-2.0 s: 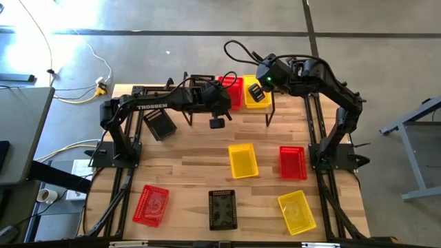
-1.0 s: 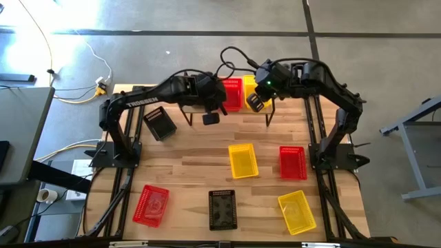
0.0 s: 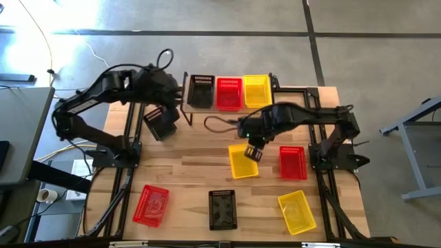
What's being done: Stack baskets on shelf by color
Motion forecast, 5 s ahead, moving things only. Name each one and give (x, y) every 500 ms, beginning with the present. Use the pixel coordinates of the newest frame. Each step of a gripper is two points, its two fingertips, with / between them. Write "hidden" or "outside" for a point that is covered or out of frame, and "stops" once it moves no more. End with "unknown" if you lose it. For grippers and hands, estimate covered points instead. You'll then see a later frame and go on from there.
black plastic basket: (223, 210) (223, 210) (223, 210) (223, 210) (223, 210) (222, 210) (218, 207) (214, 205) (202, 179) (194, 156) (190, 147)
robot's left gripper: (181, 98)/(183, 102) (173, 114)/(174, 117) (171, 129)/(173, 132) (171, 139)/(173, 142) (175, 148)/(176, 152) (178, 151)/(179, 156) (181, 155)/(181, 159) (179, 163)/(179, 170) (179, 164)/(178, 173) (181, 164)/(179, 173) (182, 162)/(179, 171)
robot's right gripper: (253, 143)/(254, 140) (242, 175)/(242, 171) (240, 189)/(242, 185) (238, 200)/(241, 197) (234, 196)/(237, 193) (233, 200)/(237, 198) (231, 198)/(231, 198) (220, 190)/(220, 190) (210, 166)/(210, 166) (205, 144)/(205, 144) (201, 135)/(201, 135)

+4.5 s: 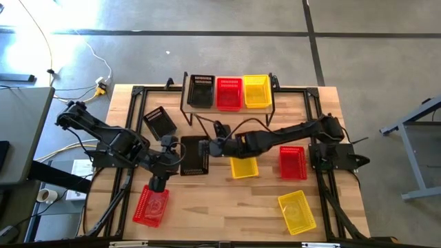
black plastic basket: (194, 156) (190, 147) (188, 142) (187, 140) (187, 138) (188, 135) (190, 120) (194, 98) (197, 88) (201, 86) (201, 86)
robot's left gripper: (181, 164)/(179, 173) (182, 162)/(179, 171) (181, 155)/(179, 163) (182, 156)/(182, 158) (182, 156)/(182, 157) (183, 155)/(183, 155) (185, 137)/(185, 137) (190, 112)/(190, 112) (195, 102)/(195, 102) (198, 100)/(198, 100) (199, 99)/(199, 99)
robot's right gripper: (205, 144)/(205, 144) (201, 135)/(201, 135) (198, 131)/(198, 131) (199, 132)/(199, 132) (199, 132)/(199, 132) (199, 131)/(205, 130) (210, 119)/(215, 116) (227, 96)/(231, 93) (240, 77)/(245, 74) (243, 69)/(248, 66) (244, 66)/(249, 62)

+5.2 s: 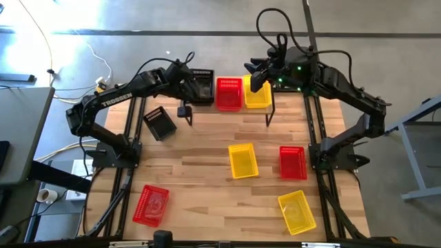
yellow plastic basket: (297, 212) (297, 212) (297, 212) (297, 212) (297, 212) (297, 212) (297, 212) (297, 212) (297, 212) (297, 212) (288, 211)
robot's left gripper: (199, 97)/(199, 98) (200, 95)/(200, 99) (196, 90)/(197, 97) (190, 90)/(191, 98) (183, 109)/(183, 116) (178, 123)/(178, 131) stops
robot's right gripper: (245, 64)/(250, 61) (247, 64)/(252, 60) (246, 72)/(251, 68) (249, 97)/(253, 93) (246, 138)/(248, 132) (251, 173)/(253, 166) (272, 199)/(273, 192) (289, 220)/(288, 212) (299, 238)/(296, 230) (299, 236)/(297, 229) (303, 234)/(303, 231)

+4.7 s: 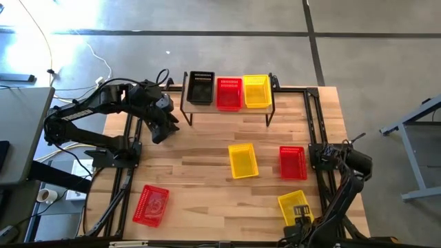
yellow plastic basket: (297, 212) (282, 210) (268, 209) (253, 207) (253, 163) (253, 120) (254, 93) (256, 89) (258, 85) stops
robot's left gripper: (178, 123)/(179, 129) (178, 123)/(179, 129) (178, 120)/(179, 127) (178, 120)/(179, 127) (178, 118)/(179, 125) (178, 118)/(179, 125) (177, 114)/(179, 121) (176, 111)/(178, 118) stops
robot's right gripper: (302, 233)/(301, 226) (301, 236)/(301, 235) (285, 247)/(285, 247) (254, 226)/(254, 226) (241, 177)/(241, 177) (246, 141)/(246, 141) (257, 101)/(257, 101) (262, 97)/(262, 97) (260, 100)/(260, 100) (260, 102)/(260, 102) (262, 98)/(262, 98)

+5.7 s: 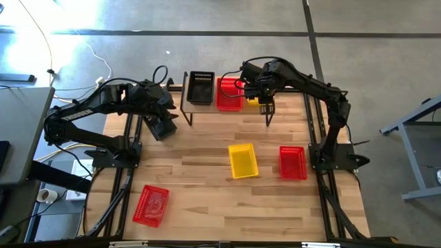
red plastic basket: (151, 206) (151, 206) (151, 206) (151, 206) (151, 206) (151, 206) (151, 206) (151, 206) (152, 207) (162, 207) (179, 185)
robot's left gripper: (176, 109)/(178, 116) (176, 113)/(178, 120) (163, 142)/(163, 149) (150, 163)/(152, 170) (139, 175)/(143, 181) (138, 187)/(144, 191) (135, 195)/(142, 198) (136, 196)/(143, 198) (143, 199)/(144, 200) (154, 199)/(155, 199) (171, 180)/(171, 180)
robot's right gripper: (263, 99)/(263, 95) (262, 101)/(263, 96) (252, 96)/(254, 91) (246, 115)/(248, 111) (244, 131)/(247, 127) (246, 143)/(247, 138) stops

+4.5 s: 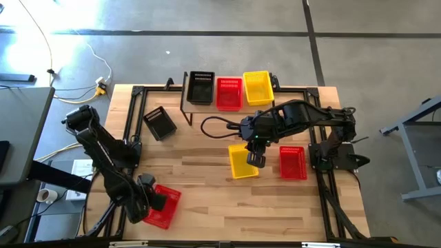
red plastic basket: (162, 207) (179, 185) (194, 156) (198, 152) (202, 147) (205, 143) (207, 140) (209, 137) (214, 138) (221, 141) (227, 143)
robot's left gripper: (154, 199)/(155, 199) (171, 180)/(171, 180) (185, 153)/(185, 153) (190, 136)/(190, 136) (192, 142)/(192, 142) (197, 141)/(197, 141) (198, 141)/(198, 141) (201, 139)/(201, 139) (199, 138)/(203, 138) (198, 130)/(203, 131) (200, 119)/(204, 121)
robot's right gripper: (246, 147)/(247, 142) (245, 146)/(245, 141) (234, 147)/(232, 142) (223, 155)/(220, 150) (214, 165)/(211, 160) (210, 164)/(207, 160) (213, 159)/(211, 154) (216, 156)/(215, 156) (218, 157)/(218, 157) (222, 157)/(222, 157) (224, 157)/(224, 157)

